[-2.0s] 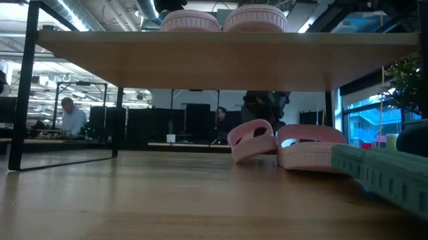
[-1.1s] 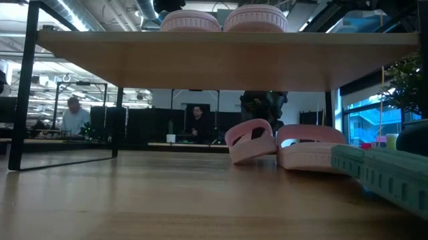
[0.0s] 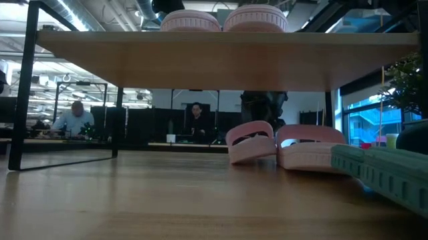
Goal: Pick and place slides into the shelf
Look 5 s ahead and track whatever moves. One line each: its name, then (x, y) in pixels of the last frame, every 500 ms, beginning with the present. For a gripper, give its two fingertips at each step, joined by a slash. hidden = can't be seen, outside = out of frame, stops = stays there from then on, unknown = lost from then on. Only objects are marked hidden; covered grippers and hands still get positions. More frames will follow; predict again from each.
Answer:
pink slide: (251, 143) (253, 146) (253, 146) (253, 146) (253, 146) (249, 147) (246, 147) (243, 147) stops
right gripper: (249, 137)/(265, 135) (245, 136)/(274, 135) (248, 137)/(271, 136) (252, 141)/(266, 141) (249, 143)/(258, 144) (246, 143)/(254, 144) (244, 143)/(252, 144) (243, 143)/(251, 143) (241, 143)/(249, 143) outside outside

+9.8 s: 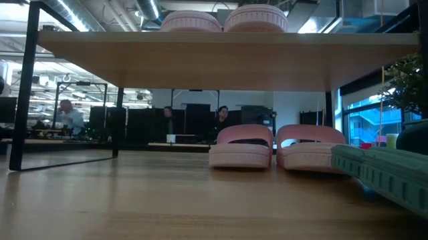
green slide: (393, 168) (393, 168) (393, 168) (393, 168) (393, 168) (393, 168) (392, 169) (391, 167) (410, 168) (420, 172) (419, 178)

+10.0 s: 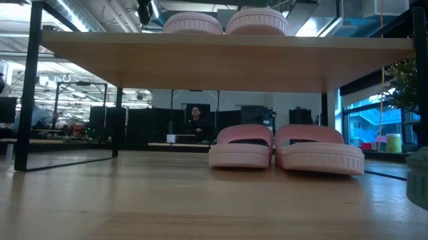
pink slide: (241, 147) (241, 147) (241, 147) (241, 147) (241, 147) (241, 147) (241, 147) (241, 147) (243, 147) (258, 148) (262, 148)
pink slide: (318, 151) (318, 151) (318, 151) (318, 151) (318, 151) (318, 151) (318, 151) (318, 151) (318, 151) (331, 151) (339, 151)
green slide: (224, 5) hidden (191, 11) (154, 17) (171, 79) (174, 112) (174, 124) (181, 129) (189, 131) (199, 132) (201, 136)
wooden shelf with black frame: (221, 72) (221, 72) (221, 72) (221, 72) (221, 72) (221, 72) (221, 72) (221, 72) (221, 72) (227, 70) (229, 68)
pink slide: (193, 25) (193, 25) (193, 25) (193, 25) (193, 25) (193, 25) (193, 25) (193, 25) (193, 25) (197, 22) (201, 18)
pink slide: (257, 23) (257, 23) (257, 23) (257, 23) (257, 23) (257, 23) (257, 23) (257, 23) (257, 23) (266, 20) (271, 18)
left gripper: outside outside outside outside (171, 81)/(173, 93) (169, 90)/(171, 103) (172, 103)/(173, 117) (181, 110)/(181, 123) (190, 112)/(189, 125) (198, 113)/(198, 126) (200, 119)/(200, 131)

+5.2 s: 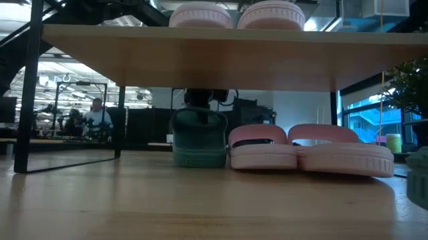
left gripper: (200, 122)/(199, 134) (201, 123)/(200, 135) (200, 125)/(199, 137) (198, 128)/(198, 141) (198, 130)/(198, 146) (198, 126)/(198, 148) (197, 125)/(197, 146) (195, 130)/(196, 145) (193, 136)/(195, 145) (197, 137)/(198, 146) (199, 138)/(200, 147)

